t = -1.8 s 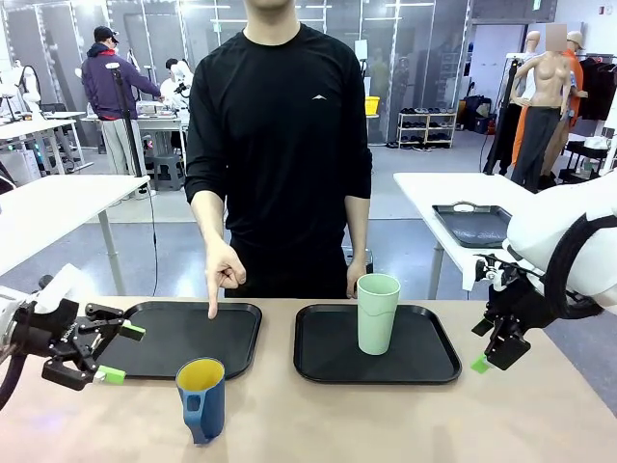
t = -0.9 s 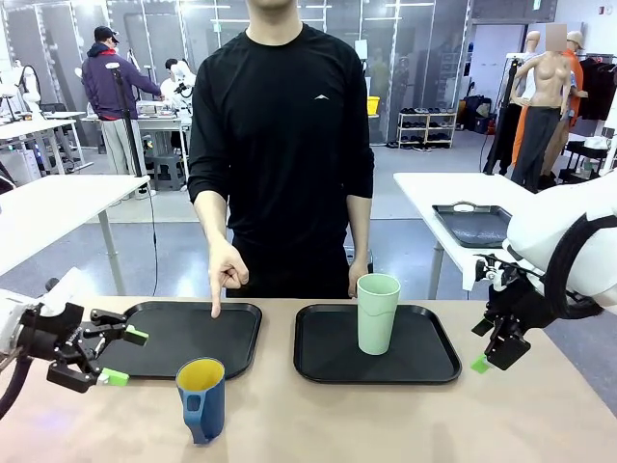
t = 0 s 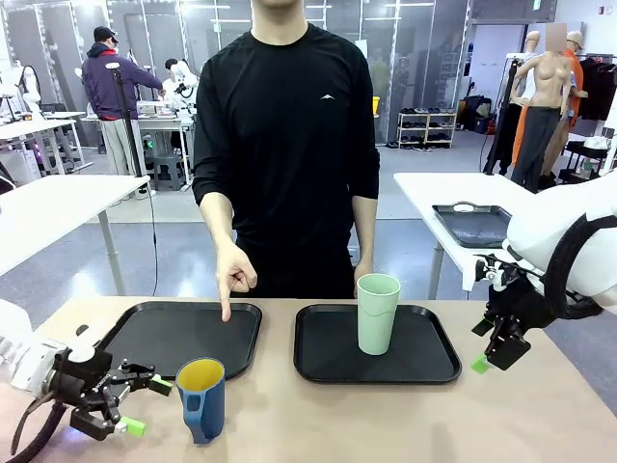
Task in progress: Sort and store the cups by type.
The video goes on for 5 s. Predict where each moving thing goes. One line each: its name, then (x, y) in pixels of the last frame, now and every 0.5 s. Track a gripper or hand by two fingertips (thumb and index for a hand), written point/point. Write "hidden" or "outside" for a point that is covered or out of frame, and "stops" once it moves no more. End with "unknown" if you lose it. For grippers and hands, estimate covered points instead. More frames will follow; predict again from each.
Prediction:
blue mug with yellow interior: (202, 399) (202, 399) (202, 399) (202, 399) (202, 399) (203, 398) (202, 392) (189, 370) (172, 344) (170, 340) (168, 337)
hand on the left: (237, 282)/(226, 320) (239, 283)/(227, 323) (237, 283)/(226, 323) (235, 283)/(223, 322) (233, 283)/(221, 322) (231, 280)/(221, 316) (227, 282)/(221, 298) (226, 285)/(222, 289) stops
robot's left gripper: (145, 429)/(170, 390) (161, 425)/(184, 387) (181, 424)/(202, 386) (195, 421)/(215, 384) (203, 425)/(224, 388) (217, 417)/(228, 397) (212, 417)/(228, 391) (198, 387)/(214, 360) (185, 367)/(200, 342) (184, 371)/(199, 345) (180, 358)/(193, 334)

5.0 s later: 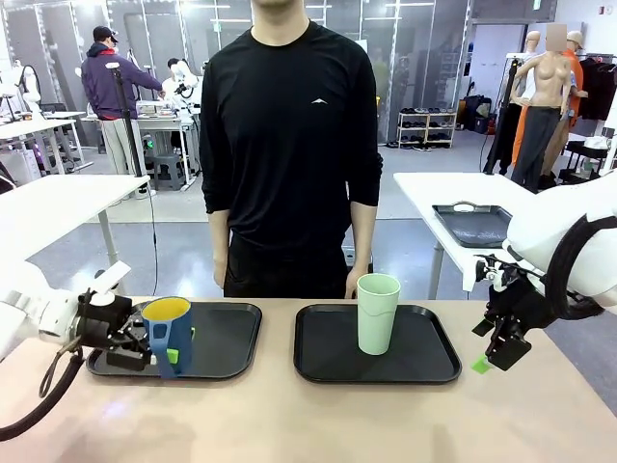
blue mug with yellow interior: (168, 337) (168, 326) (169, 316) (172, 312) (177, 317) stops
hand on the left: (226, 286)/(224, 290) (223, 287)/(221, 292) (221, 288)/(218, 293) (219, 290)/(216, 296) (216, 292)/(213, 299) (214, 294)/(211, 301) (214, 294)/(211, 301) (214, 294)/(211, 300) (213, 293)/(211, 300) (210, 291)/(207, 298) (203, 290)/(201, 296)
hand on the right: (347, 297)/(354, 302) (346, 297)/(353, 302) (345, 297)/(352, 301) (343, 297)/(351, 302) (342, 299)/(350, 304) (343, 300)/(351, 306) (345, 300)/(352, 306) (344, 299)/(351, 305) (341, 298)/(349, 303) (336, 297)/(343, 302) (326, 296)/(334, 301)
robot's left gripper: (180, 358)/(193, 334) (183, 332)/(190, 313) (181, 326)/(189, 308) (182, 328)/(190, 311) (190, 331)/(197, 314) (191, 332)/(198, 315) (185, 335)/(195, 312) (182, 336)/(192, 313) (172, 337)/(181, 314) (153, 342)/(162, 318) (131, 336)/(138, 310)

